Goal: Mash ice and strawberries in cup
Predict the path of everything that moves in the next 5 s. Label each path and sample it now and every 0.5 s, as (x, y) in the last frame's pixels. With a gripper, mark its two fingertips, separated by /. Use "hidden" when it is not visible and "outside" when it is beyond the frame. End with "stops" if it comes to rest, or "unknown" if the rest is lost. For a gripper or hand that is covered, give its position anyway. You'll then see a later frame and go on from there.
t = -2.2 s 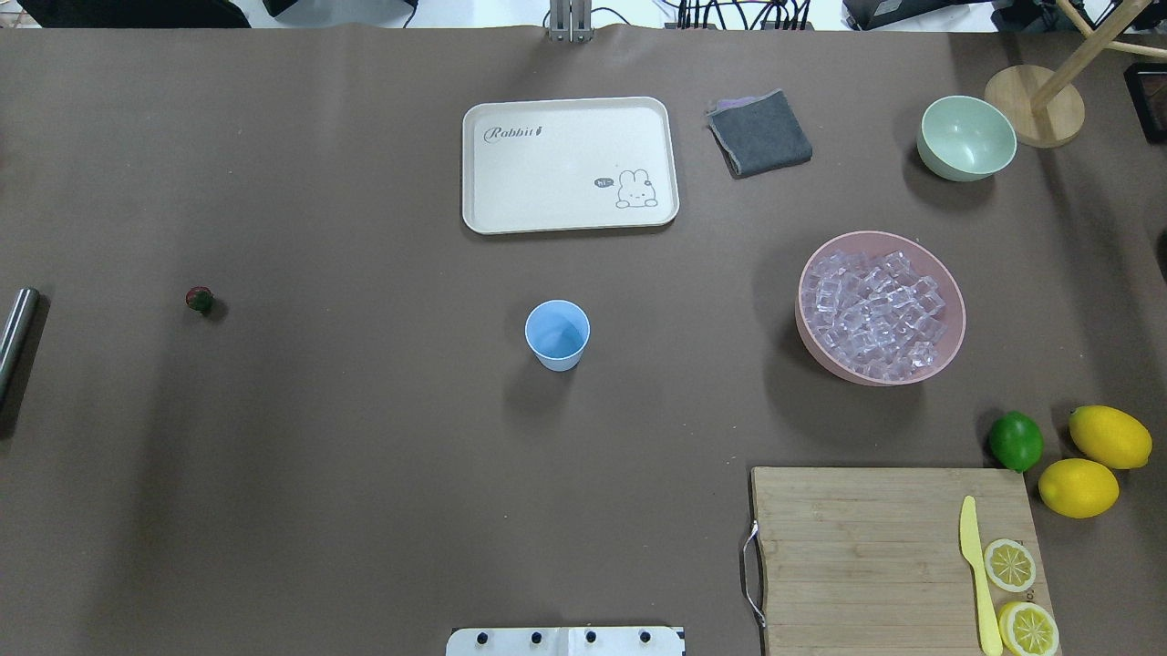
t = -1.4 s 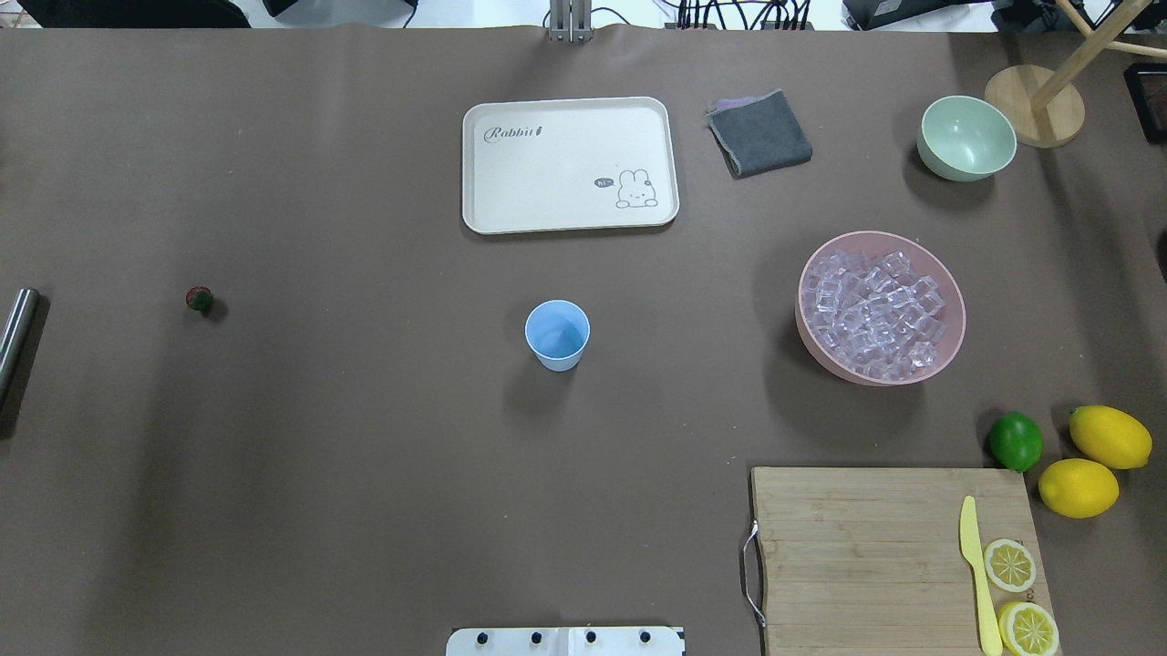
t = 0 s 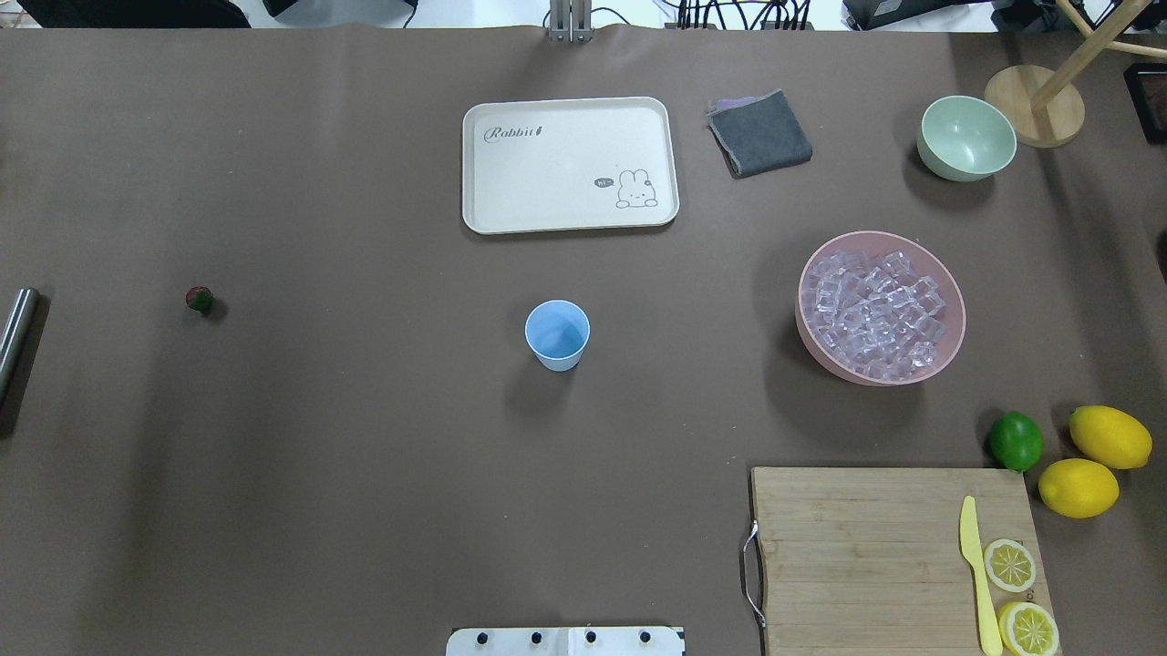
robot's right gripper: outside outside (1150, 190)/outside (1028, 201)/(1094, 187) (918, 236)/(982, 208) (880, 276)/(936, 246) (883, 295)/(931, 267) (874, 301)/(917, 276) (875, 310)/(911, 287) (886, 308)/(913, 291) (881, 299)/(903, 285)

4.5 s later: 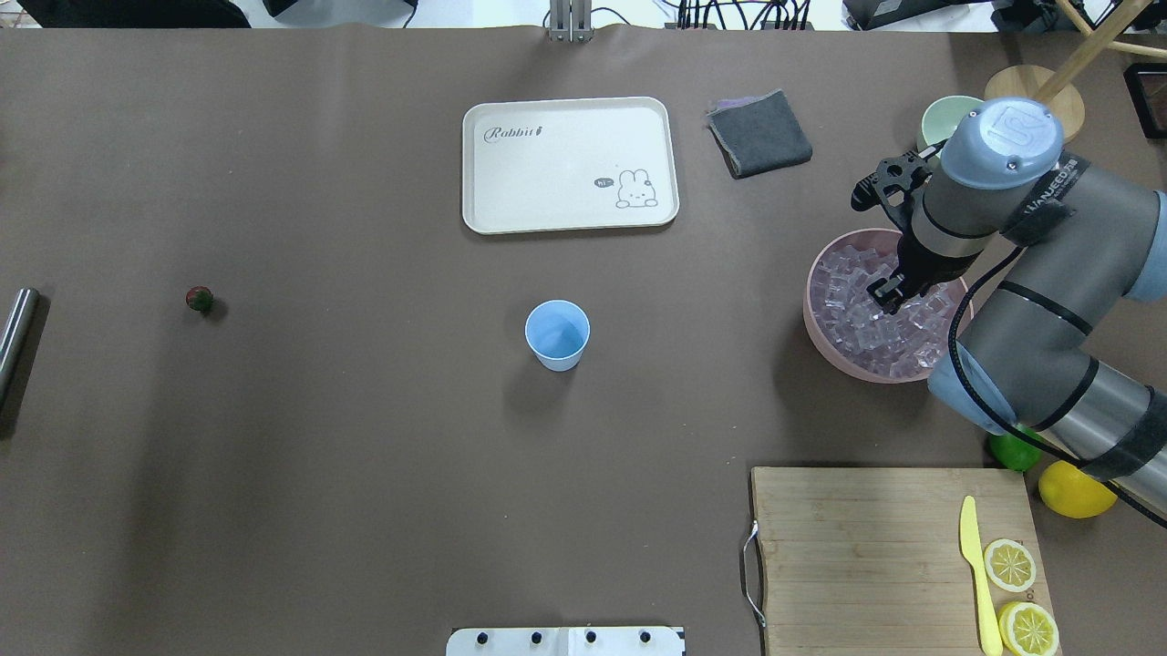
clear ice cube: (895, 304) (878, 288) (861, 272) (808, 270) (716, 285) (590, 313) hidden (551, 341) stops
robot's right gripper: (886, 307)/(913, 291) (880, 297)/(902, 284) (851, 268)/(875, 256) (754, 270)/(781, 263) (648, 287)/(677, 283) (573, 307)/(602, 305) (537, 326)/(565, 324) (539, 319)/(567, 316) (527, 315)/(575, 312) (579, 292)/(634, 289) (700, 251)/(755, 244)

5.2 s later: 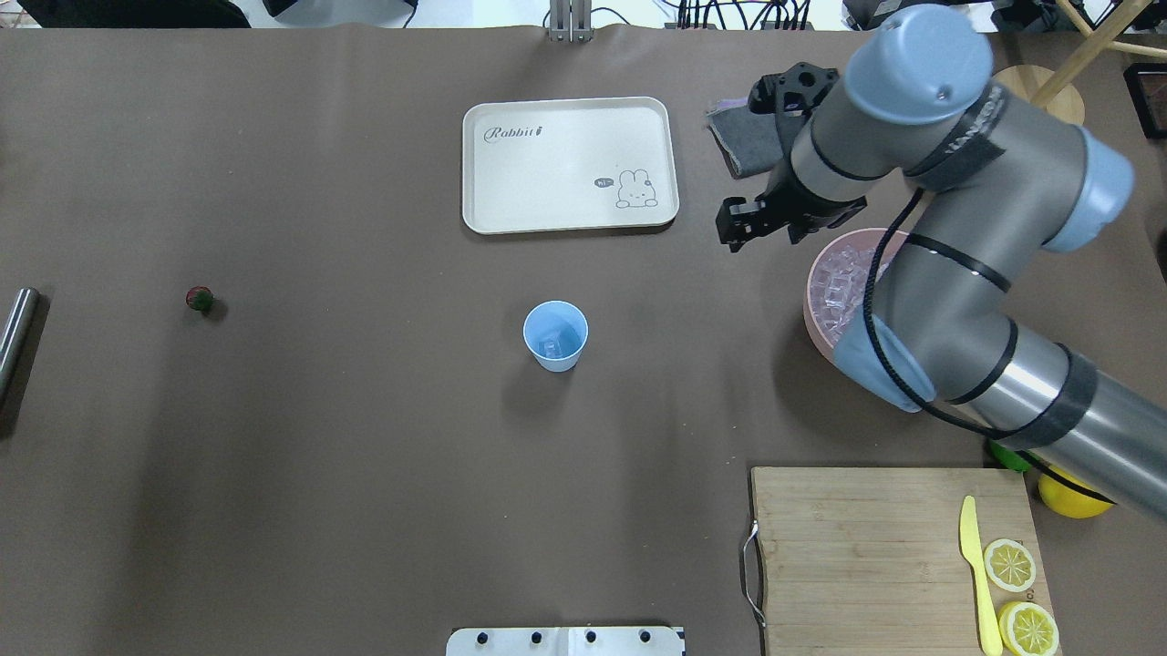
clear ice cube: hidden (890, 337) (890, 337) (890, 337) (890, 337) (890, 337) (881, 329) (863, 311) (809, 298) (676, 298) (569, 305)
robot's right gripper: (766, 245)/(820, 235) (852, 275)/(902, 261) (884, 297)/(926, 284) (871, 318)/(912, 303) (870, 335)/(904, 322) (880, 339)/(907, 329) (877, 336)/(893, 329) (874, 323)/(891, 316) (799, 292)/(817, 287) (661, 297)/(680, 295) (565, 301)/(584, 300)

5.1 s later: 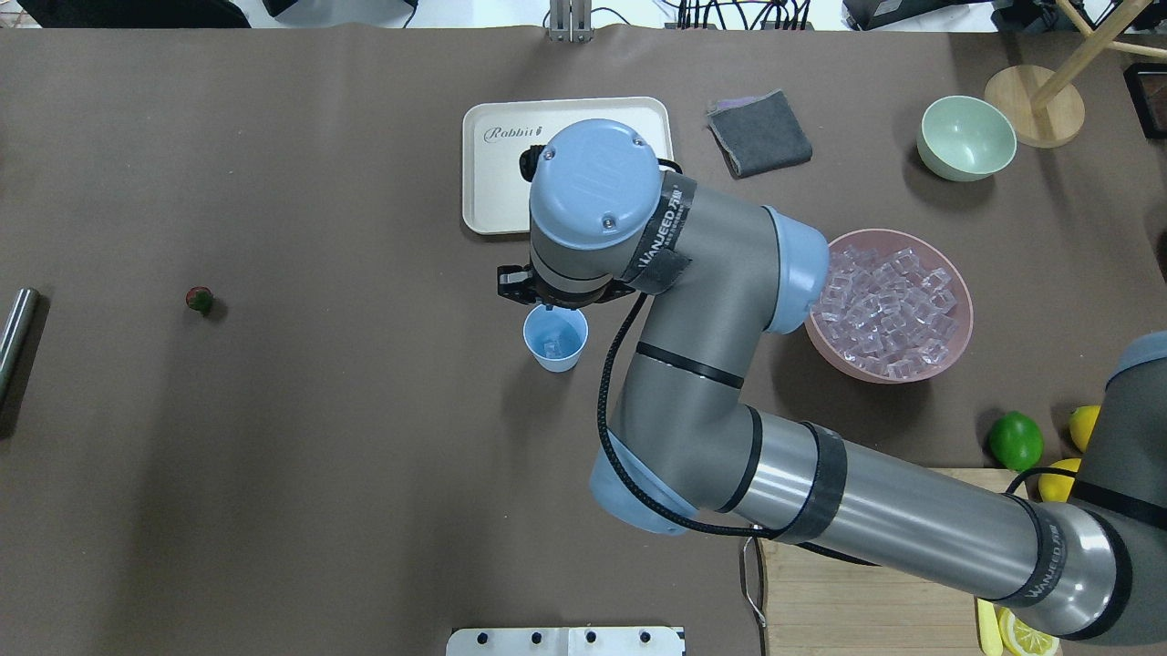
clear ice cube: (549, 306) (552, 316) (555, 325) (558, 335) stops
robot's right gripper: (552, 302)/(572, 301) (536, 307)/(555, 307) (533, 315)/(558, 313) (551, 308)/(605, 305) (661, 283)/(716, 274) (778, 289)/(832, 275) (856, 303)/(908, 288) (916, 269)/(973, 258) (892, 269)/(963, 281) (879, 262)/(946, 291) (902, 253)/(960, 287)

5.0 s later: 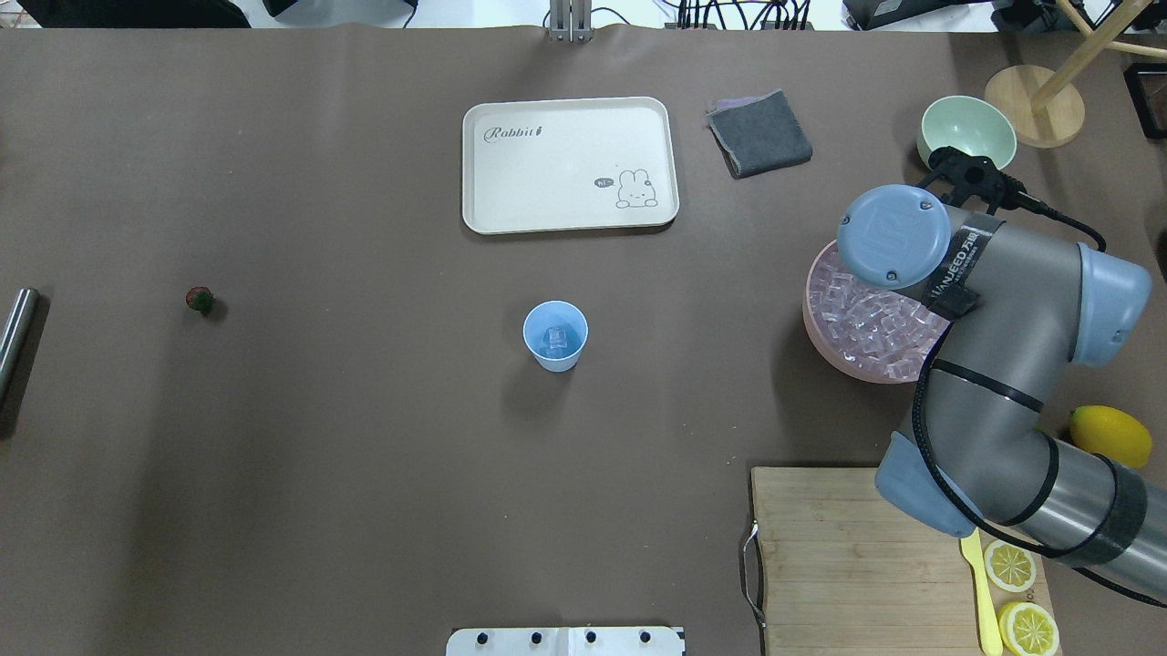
clear ice cube: (859, 292) (859, 292) hidden hidden hidden hidden hidden hidden (684, 273) hidden hidden
robot's right gripper: (900, 253)/(959, 287) (909, 261)/(959, 291) (909, 267)/(948, 291) (912, 269)/(946, 290) (921, 267)/(947, 282) (931, 267)/(949, 277) (922, 261)/(937, 270) (866, 235)/(881, 245) (724, 241)/(740, 252) (621, 290)/(639, 298) (586, 304)/(604, 308)

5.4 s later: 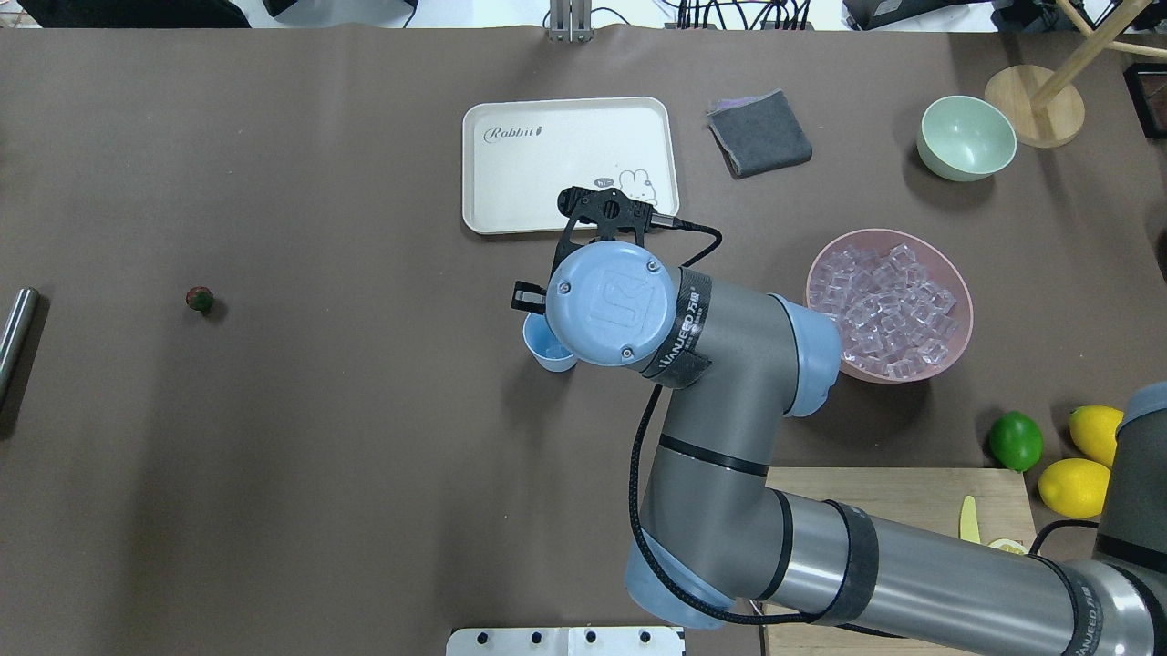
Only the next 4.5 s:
robot's left gripper: outside outside outside outside outside outside (80, 245)/(145, 246) (167, 268)/(230, 270) (170, 279)/(231, 287) (173, 273)/(229, 283)
robot's right gripper: (564, 307)/(582, 311) (553, 316)/(570, 319) (544, 317)/(563, 320) (529, 312)/(583, 321) (579, 301)/(649, 312) (678, 264)/(749, 271) (802, 238)/(872, 237) (955, 223)/(1022, 213) (1091, 210)/(1153, 192) outside

